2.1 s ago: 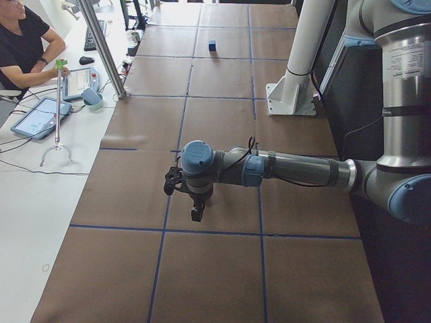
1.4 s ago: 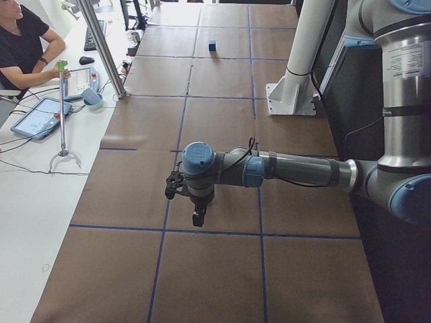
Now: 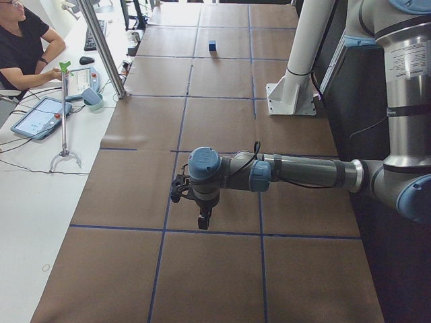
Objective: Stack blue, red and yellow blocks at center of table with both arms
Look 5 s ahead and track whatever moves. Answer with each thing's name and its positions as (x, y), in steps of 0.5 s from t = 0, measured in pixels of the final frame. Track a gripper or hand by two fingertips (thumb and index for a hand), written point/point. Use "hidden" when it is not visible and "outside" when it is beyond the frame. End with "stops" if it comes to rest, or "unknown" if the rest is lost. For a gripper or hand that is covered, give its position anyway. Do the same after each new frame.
blue block: (212, 46) (212, 46) (212, 46) (212, 46) (211, 45) (211, 45) (210, 48) (211, 62) (212, 76) (213, 90) (214, 92)
robot's left gripper: (206, 225)/(212, 202) (205, 224)/(211, 201) (205, 224)/(211, 200) (205, 223)/(211, 200) (204, 222)/(211, 199) (205, 221)/(211, 198) (206, 221)/(213, 198) (207, 219)/(213, 196) stops
robot's right gripper: (227, 3)/outside (217, 18)/(215, 13) (213, 35)/(211, 30) (215, 42)/(212, 36) (215, 47)/(213, 41) (215, 49)/(213, 45) (211, 50)/(210, 47) (211, 70)/(212, 67) (213, 88)/(215, 83) (215, 93)/(216, 88) (216, 97)/(217, 92)

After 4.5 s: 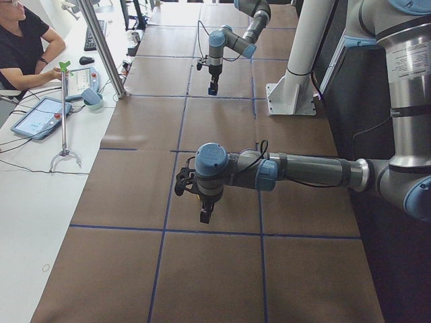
red block: hidden hidden hidden hidden (219, 169) (219, 169) (219, 169) (219, 169) (219, 168) (218, 167) (216, 151)
robot's left gripper: (207, 218)/(214, 195) (208, 216)/(214, 193) (208, 216)/(214, 193) (209, 207)/(216, 185) (210, 186)/(213, 166) (218, 173)/(217, 156) (219, 174)/(218, 157) (221, 175)/(220, 159) (220, 176)/(219, 161) (219, 176)/(218, 162) (215, 161)/(215, 152)
robot's right gripper: (215, 93)/(216, 88) (216, 97)/(217, 91) (217, 98)/(218, 92) (215, 92)/(216, 84) (207, 64)/(209, 58) (207, 54)/(209, 49) (207, 54)/(210, 50) stops

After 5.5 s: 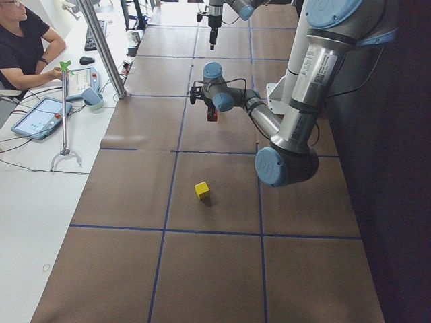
red block: (212, 116) (213, 84) (210, 84) (211, 85) (212, 86) stops
robot's left gripper: (211, 120)/(212, 112) (212, 88)/(213, 82) (209, 89)/(210, 83) (213, 91)/(213, 85) (212, 91)/(212, 85) (212, 92)/(212, 86) (212, 92)/(212, 86) (213, 92)/(213, 86) (213, 93)/(213, 86) (214, 90)/(214, 80) (211, 92)/(212, 81)

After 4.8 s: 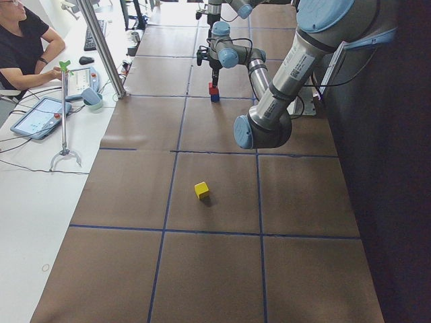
yellow block: (202, 190) (202, 190) (202, 190) (202, 190) (202, 190) (202, 191) (202, 191) (203, 185) (209, 146) (215, 107) (220, 88)
robot's left gripper: (214, 88)/(214, 77) (206, 107)/(209, 96) (207, 155)/(210, 140) (208, 194)/(206, 175) (202, 196)/(196, 178) (203, 196)/(196, 179) (206, 197)/(200, 181) (207, 195)/(202, 184) (203, 165)/(200, 156) (215, 111)/(214, 103) (227, 90)/(226, 83)
robot's right gripper: (211, 47)/(213, 42) (212, 43)/(214, 38) (212, 41)/(214, 36) (212, 39)/(214, 34) (212, 38)/(214, 33) (212, 38)/(214, 33) (212, 39)/(214, 33) (212, 39)/(214, 34) (212, 39)/(214, 34) (212, 35)/(214, 30) (213, 29)/(214, 24)

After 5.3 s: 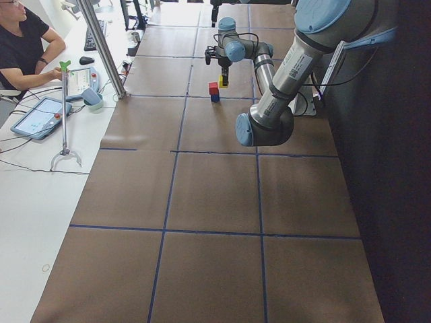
yellow block: (223, 81) (219, 80) (217, 80) (215, 81) stops
robot's left gripper: (225, 86)/(224, 79) (220, 84)/(220, 78) (219, 84)/(218, 78) (217, 85)/(216, 79) (215, 84)/(215, 78) (215, 84)/(214, 78) (215, 85)/(214, 76) (212, 79)/(212, 68) (207, 88)/(208, 75) (195, 125)/(202, 112) (183, 183)/(196, 165)
robot's right gripper: (214, 28)/(215, 23) (214, 27)/(216, 22) (214, 27)/(216, 23) (214, 27)/(216, 22) (214, 27)/(216, 22) (214, 28)/(216, 23) (214, 28)/(216, 23) (214, 28)/(216, 23) (214, 21)/(215, 17) (217, 8)/(217, 4) (222, 3)/outside

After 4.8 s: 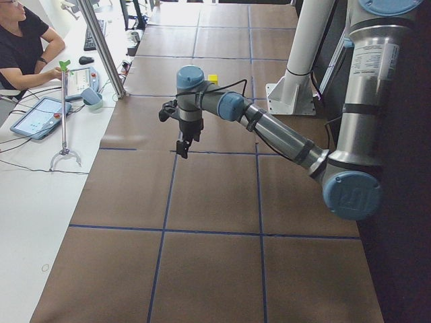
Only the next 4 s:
person's hand: (61, 69)/(65, 75) (61, 69)/(65, 75) (61, 69)/(65, 75) (61, 69)/(65, 75) (61, 68)/(66, 74) (59, 66)/(66, 73) (56, 64)/(67, 71) stops
robot's left gripper: (186, 157)/(197, 142) (190, 213)/(201, 192) (205, 230)/(213, 207) (213, 230)/(220, 206) (217, 221)/(222, 197) (205, 222)/(211, 198) (203, 223)/(209, 199) (205, 233)/(210, 208) (204, 242)/(209, 218)

